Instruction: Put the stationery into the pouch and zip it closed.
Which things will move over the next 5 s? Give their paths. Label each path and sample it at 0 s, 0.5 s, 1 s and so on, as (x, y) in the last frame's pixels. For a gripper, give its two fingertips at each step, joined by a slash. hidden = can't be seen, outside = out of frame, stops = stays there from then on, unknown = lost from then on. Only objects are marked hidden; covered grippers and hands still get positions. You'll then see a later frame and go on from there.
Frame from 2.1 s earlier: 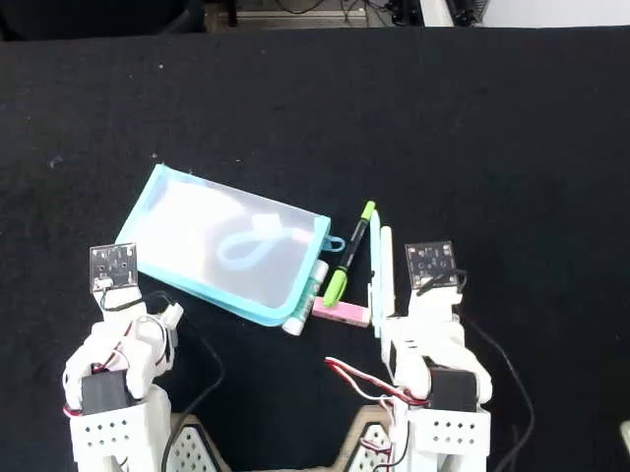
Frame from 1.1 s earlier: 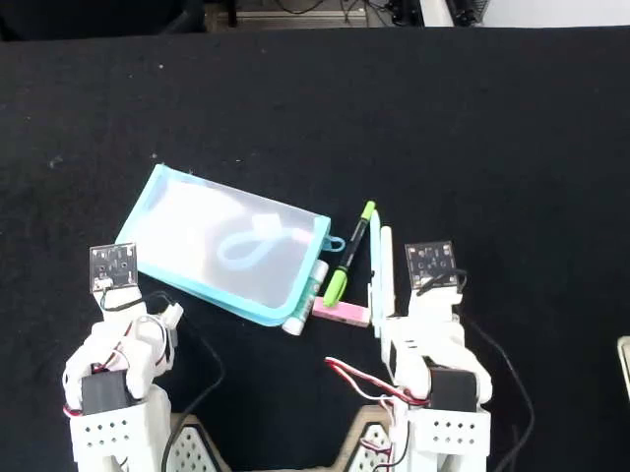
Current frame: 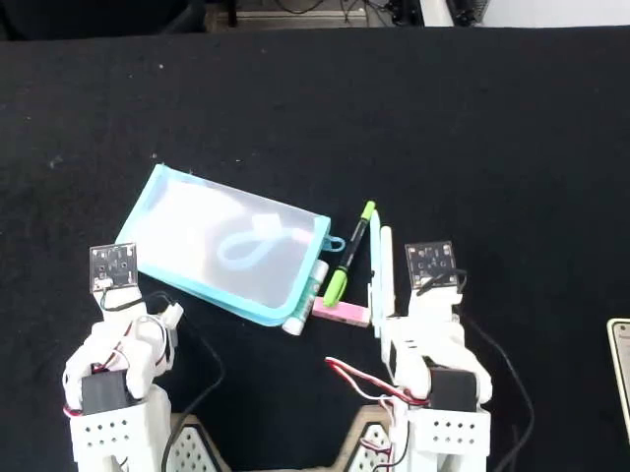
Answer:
left gripper: (146, 331)/(157, 331) (146, 331)/(157, 331) (146, 331)/(157, 331) (146, 331)/(158, 331) (146, 323)/(158, 323) (141, 302)/(155, 301) (129, 281)/(141, 281) (31, 219)/(44, 217) (65, 216)/(81, 215) (142, 247)/(168, 249) (156, 270)/(195, 266)
right gripper: (409, 324)/(420, 324) (409, 324)/(420, 324) (409, 324)/(420, 324) (409, 321)/(420, 320) (410, 295)/(421, 294) (417, 250)/(430, 249) (442, 226)/(458, 223) (485, 221)/(507, 219) (491, 172)/(512, 169) (373, 198)/(388, 192) (336, 234)/(351, 227)

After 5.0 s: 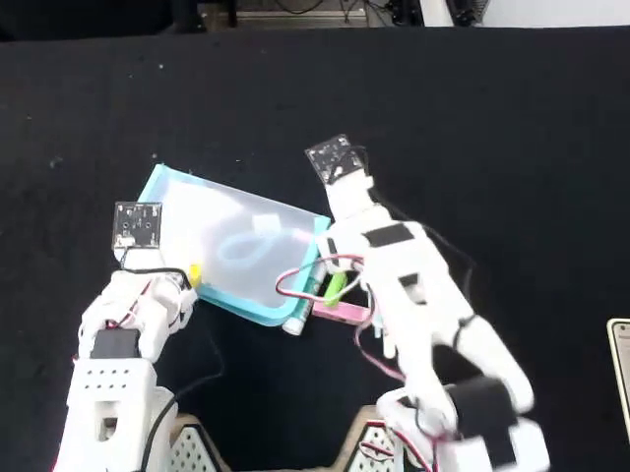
translucent pouch with blue zipper: (225, 245) (217, 243) (210, 242) (209, 243) (212, 247) (211, 247) (209, 248) (216, 249) (225, 252) stops
right gripper: (336, 234)/(351, 227) (323, 242)/(340, 233) (321, 240)/(335, 232) (327, 240)/(336, 234) (328, 252)/(337, 246) (319, 257)/(328, 251) (320, 258)/(329, 252) (330, 257)/(339, 251) (339, 260)/(348, 254) (334, 278)/(343, 272) (332, 278)/(341, 271)

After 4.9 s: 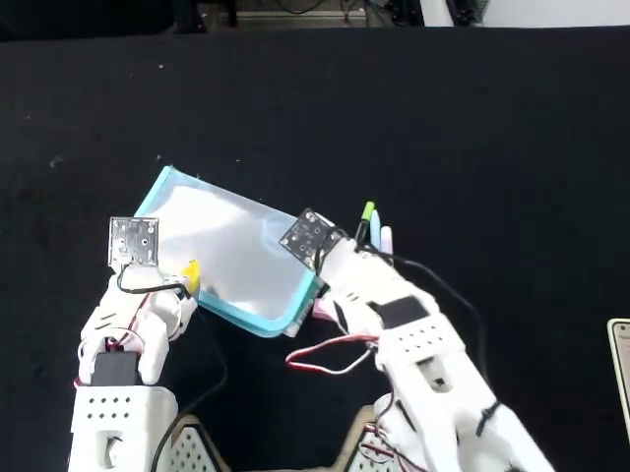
translucent pouch with blue zipper: (225, 252) (229, 253) (233, 255) (236, 257) (241, 260) (241, 260) (241, 260) (240, 259) (240, 259) (236, 254) (228, 258)
right gripper: (331, 279)/(340, 272) (337, 271)/(346, 265) (344, 263)/(353, 257) (350, 255)/(359, 249) (334, 253)/(343, 247) (348, 265)/(357, 260) (355, 258)/(364, 252) (350, 265)/(358, 257) (345, 272)/(351, 263) (339, 258)/(345, 249) (319, 255)/(326, 246)

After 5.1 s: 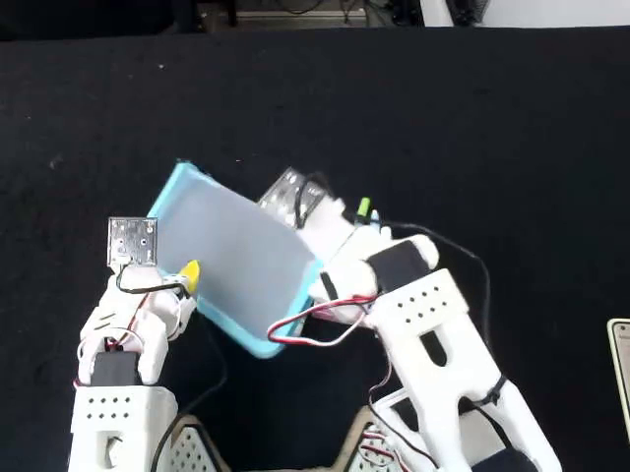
translucent pouch with blue zipper: (226, 260) (236, 274) (237, 270) (237, 265) (215, 245) (167, 226) (163, 250) (180, 246) (211, 231) (224, 231) (225, 242)
left gripper: (151, 266)/(197, 261) (151, 266)/(197, 261) (151, 266)/(197, 261) (151, 266)/(197, 261) (149, 266)/(196, 259) (151, 266)/(197, 261) (151, 266)/(197, 262) (149, 264)/(196, 260) (141, 244)/(188, 243) (124, 190)/(175, 197) (139, 188)/(186, 195)
right gripper: (314, 257)/(322, 248) (317, 269)/(324, 261) (331, 274)/(337, 265) (345, 278)/(350, 269) (308, 252)/(314, 243) (265, 234)/(271, 225) (273, 261)/(278, 252) (300, 273)/(307, 264) (330, 246)/(338, 238) (336, 241)/(344, 233) (342, 240)/(350, 232)

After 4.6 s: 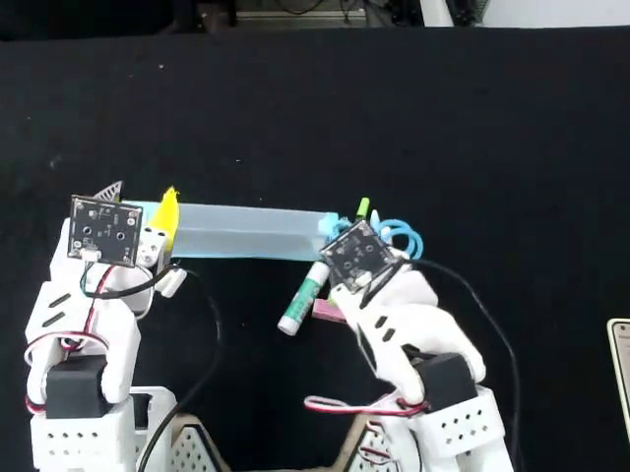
translucent pouch with blue zipper: (224, 231) (225, 245) (226, 259) (223, 253) (228, 240) (245, 256) (261, 270) stops
left gripper: (122, 181)/(173, 187) (145, 191)/(191, 198) (166, 200)/(206, 207) (164, 211)/(197, 216) (178, 234)/(199, 240) (144, 234)/(166, 239) (109, 231)/(136, 236) (85, 193)/(152, 211) (140, 185)/(198, 214) (137, 172)/(200, 194) (173, 202)/(207, 216)
right gripper: (342, 237)/(349, 229) (343, 241)/(350, 233) (344, 244)/(351, 236) (336, 235)/(344, 227) (319, 220)/(328, 211) (289, 231)/(297, 221) (262, 242)/(268, 230) stops

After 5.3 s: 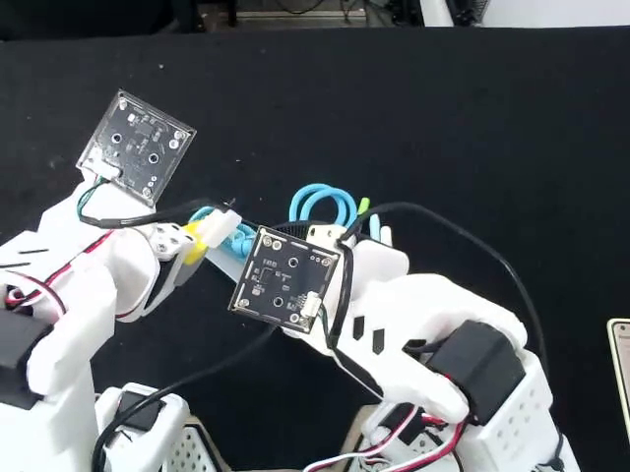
translucent pouch with blue zipper: (261, 271) (253, 277) (256, 307) (249, 301) (247, 297) (246, 294) (232, 265) (225, 217) (226, 209) (228, 207) (229, 205)
left gripper: (193, 224)/(207, 230) (165, 196)/(175, 199) (156, 200)/(181, 208) (153, 223)/(202, 244) (179, 236)/(213, 255) (193, 233)/(206, 240) (168, 219)/(178, 224) (146, 210)/(157, 213) (147, 204)/(158, 207) (151, 198)/(162, 201) (155, 193)/(167, 195)
right gripper: (263, 245)/(269, 233) (282, 264)/(288, 251) (281, 287)/(287, 268) (266, 272)/(273, 251) (266, 270)/(272, 252) (269, 273)/(276, 260) (306, 264)/(313, 249) (314, 198)/(323, 187) (315, 183)/(324, 173) (314, 177)/(323, 168) (314, 172)/(323, 163)

